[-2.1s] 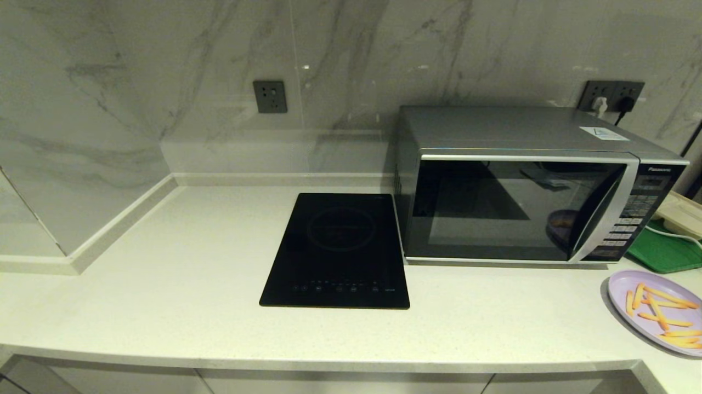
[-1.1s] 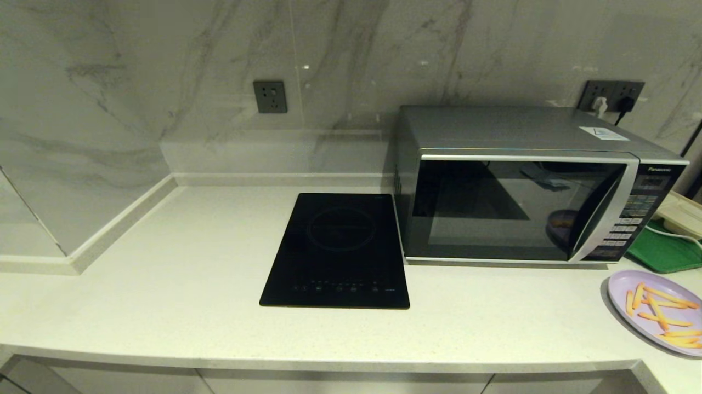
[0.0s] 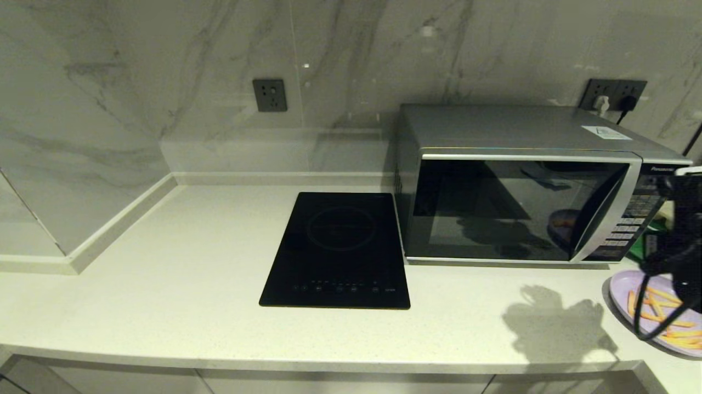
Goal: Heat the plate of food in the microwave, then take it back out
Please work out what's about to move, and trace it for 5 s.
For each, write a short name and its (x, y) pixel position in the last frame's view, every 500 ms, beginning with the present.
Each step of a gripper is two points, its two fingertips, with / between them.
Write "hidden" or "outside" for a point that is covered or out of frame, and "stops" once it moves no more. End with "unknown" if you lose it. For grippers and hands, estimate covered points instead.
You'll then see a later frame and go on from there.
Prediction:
microwave door: (512, 209) (512, 209) (512, 209) (512, 209) (512, 209) (512, 209) (518, 212) (525, 216) stops
robot's right gripper: (689, 239)/outside (588, 226)/(637, 228) (599, 226)/(659, 229) (599, 222)/(661, 228) (597, 217)/(659, 224) (607, 216)/(669, 225) (610, 223)/(672, 236) (627, 235)/(697, 251) (605, 237)/(676, 251) (591, 225)/(628, 226) (677, 174)/(680, 174)

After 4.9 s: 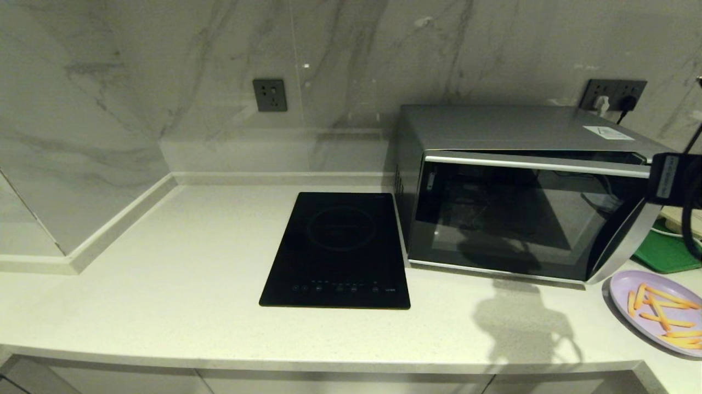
microwave door: (528, 218) (528, 218) (528, 219) (528, 220) (536, 230) (545, 240) (546, 252) (545, 265) (543, 278) (499, 288) (461, 295)
robot's right gripper: (665, 182)/(667, 183) (660, 154)/(662, 154) (621, 145)/(623, 145) (600, 160)/(602, 160) (606, 166)/(608, 166) (629, 172)/(630, 172) (648, 171)/(650, 171) (628, 206)/(630, 206) (641, 226)/(642, 225) (642, 244)/(644, 244) (607, 268)/(608, 267)

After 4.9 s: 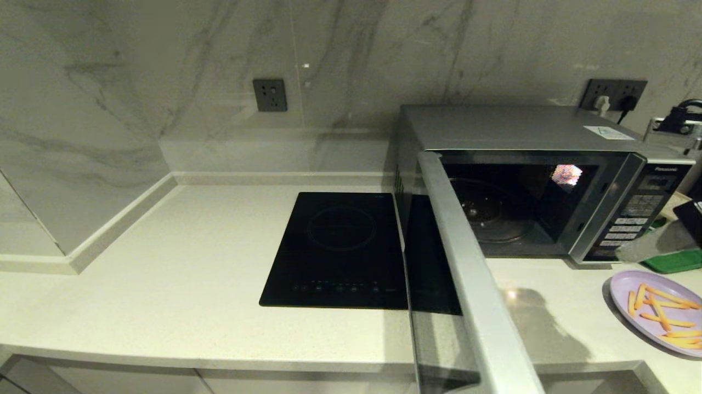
robot's right gripper: (621, 256)/(622, 255) (564, 293)/(565, 292) (524, 312)/(525, 310) (514, 317)/(515, 316) (537, 294)/(538, 293) (688, 301)/(690, 302) outside outside outside outside outside

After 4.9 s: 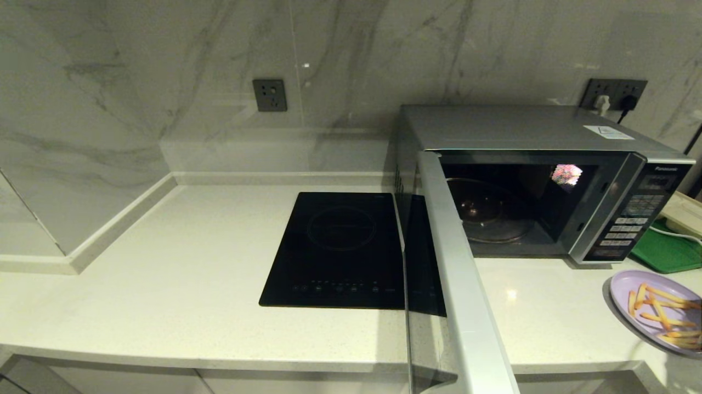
purple plate of fries: (668, 314) (672, 311) (680, 312) (686, 319) (682, 320) (667, 318) (635, 317) (586, 295) (541, 262) (510, 235) (491, 224)
robot's right gripper: outside outside outside outside outside outside outside (646, 330)/(648, 331) (595, 287)/(596, 288) (552, 259)/(553, 260) (529, 249)/(530, 250)

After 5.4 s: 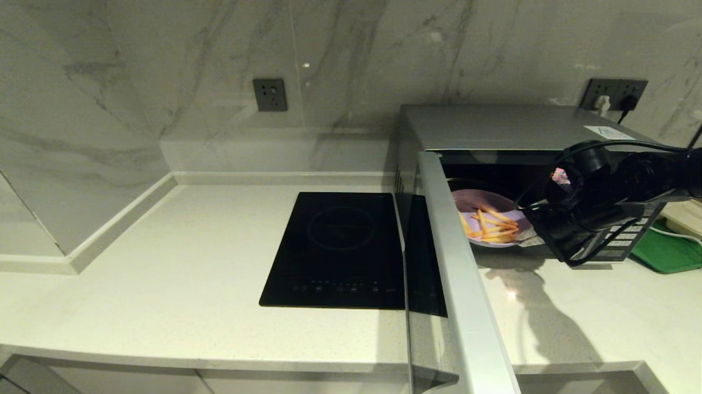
purple plate of fries: (486, 218) (482, 215) (479, 212) stops
robot's right gripper: (522, 241)/(523, 242) (516, 238)/(517, 239) (513, 233)/(513, 234) (512, 225)/(512, 226) (511, 227)/(511, 227) (504, 219)/(520, 241) (505, 219)/(527, 249) (506, 220)/(532, 254) (514, 225)/(542, 261) (525, 227)/(557, 266) (536, 232)/(573, 277)

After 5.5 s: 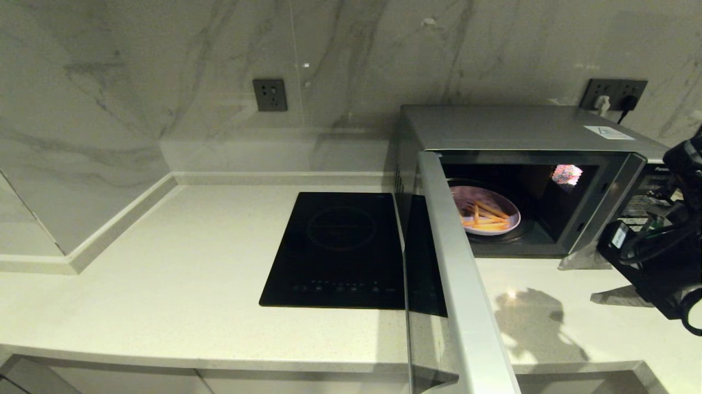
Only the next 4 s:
microwave door: (451, 296) (451, 296) (451, 296) (451, 296) (451, 296) (454, 296) (461, 296) (470, 296) (478, 296)
robot's right gripper: (565, 267)/(596, 295) (626, 290)/(627, 291) (569, 234)/(570, 234) (496, 219)/(498, 220) (457, 220)/(458, 220) (433, 238)/(435, 238) (434, 239)/(436, 239) (474, 208)/(475, 208) (506, 192)/(508, 192)

